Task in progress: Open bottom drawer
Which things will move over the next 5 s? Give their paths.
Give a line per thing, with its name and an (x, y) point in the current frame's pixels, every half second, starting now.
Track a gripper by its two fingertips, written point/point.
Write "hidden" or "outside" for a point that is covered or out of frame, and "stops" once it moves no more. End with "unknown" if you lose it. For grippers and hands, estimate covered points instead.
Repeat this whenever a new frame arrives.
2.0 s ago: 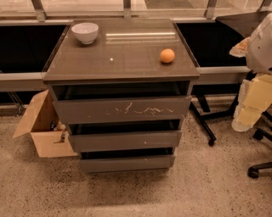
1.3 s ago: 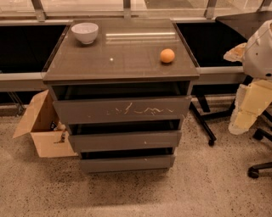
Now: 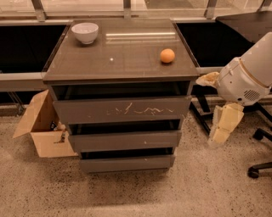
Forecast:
robot gripper: (196, 82)/(212, 147) (188, 93)/(207, 154) (178, 111)/(200, 169) (174, 116)/(195, 171) (170, 120)/(190, 173) (166, 125)/(187, 177) (162, 132)/(180, 180) (161, 134)/(179, 182) (157, 141)/(174, 185) (154, 147)/(169, 188) (153, 150)/(167, 189)

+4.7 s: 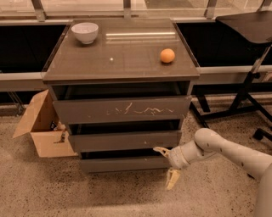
robot gripper: (154, 149)/(168, 189) (153, 151)/(167, 189) (153, 156)/(166, 192) (154, 159)/(164, 193) (153, 158)/(162, 190) (152, 156)/(161, 189) (152, 154)/(158, 186) (150, 152)/(155, 185) (149, 150)/(153, 183) (149, 155)/(152, 178) (148, 160)/(150, 174)

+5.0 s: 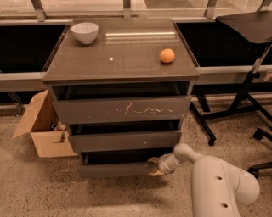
grey drawer: (127, 164) (127, 170) (127, 175) (127, 175) (127, 175) (127, 175) (127, 175) (127, 175) (127, 178) stops
robot gripper: (148, 160)/(150, 174) (148, 168)/(149, 176) (147, 175)/(148, 178) (147, 169)/(150, 185) (146, 164)/(153, 191) (146, 162)/(155, 199) (146, 172)/(154, 204) (147, 181)/(151, 202) (148, 186)/(150, 198) (150, 187)/(152, 197) (152, 181)/(156, 195)

